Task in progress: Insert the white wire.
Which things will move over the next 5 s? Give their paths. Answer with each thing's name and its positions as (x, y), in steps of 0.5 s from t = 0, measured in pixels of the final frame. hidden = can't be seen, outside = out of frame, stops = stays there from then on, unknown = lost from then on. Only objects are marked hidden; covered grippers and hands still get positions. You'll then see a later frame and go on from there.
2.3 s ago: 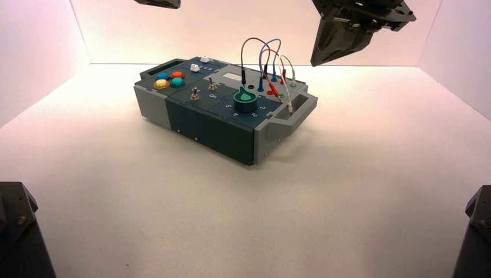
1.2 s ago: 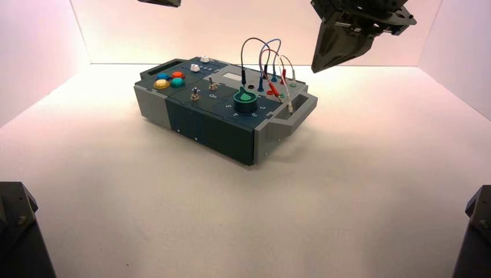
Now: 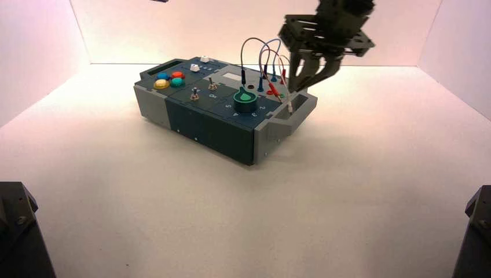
robot's right gripper: (298, 77) (295, 82) (298, 84) (300, 91) (300, 90) (297, 92) (292, 87) (292, 88) (292, 88) (291, 80) (287, 66)

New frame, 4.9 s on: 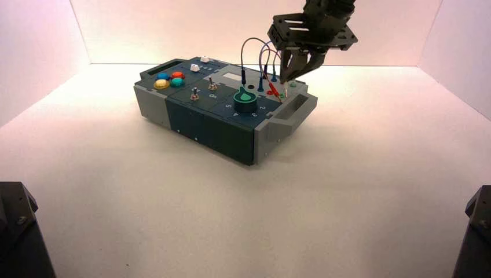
robot's right gripper: (288, 70) (291, 54) (293, 52) (291, 64) (285, 63) (284, 63) (286, 67) (283, 65) (283, 69) stops

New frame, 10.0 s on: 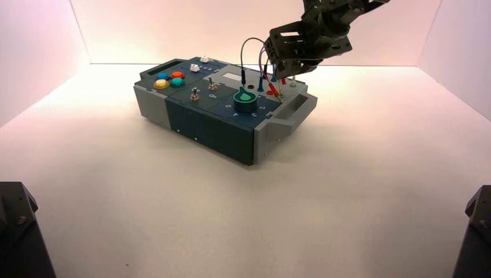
white wire: (287, 71) (288, 73) (288, 71) (289, 68) (289, 67) (288, 63) (288, 58) (289, 61) (289, 66) (287, 69) (286, 70)
robot's right gripper: (282, 68) (283, 71) (283, 66) (288, 61) (289, 65) (285, 57) (287, 42) (294, 50) (290, 62) (285, 70) (285, 70)

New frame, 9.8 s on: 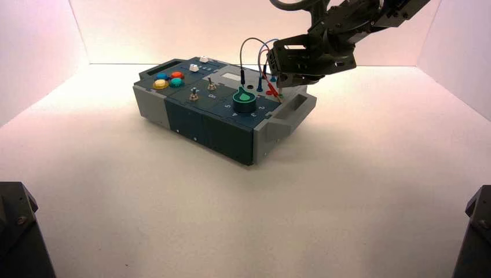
robot's right gripper: (284, 80) (280, 82) (275, 83) (275, 82) (275, 82) (276, 82) (276, 82) (280, 80) (281, 69) (282, 69) (283, 59)

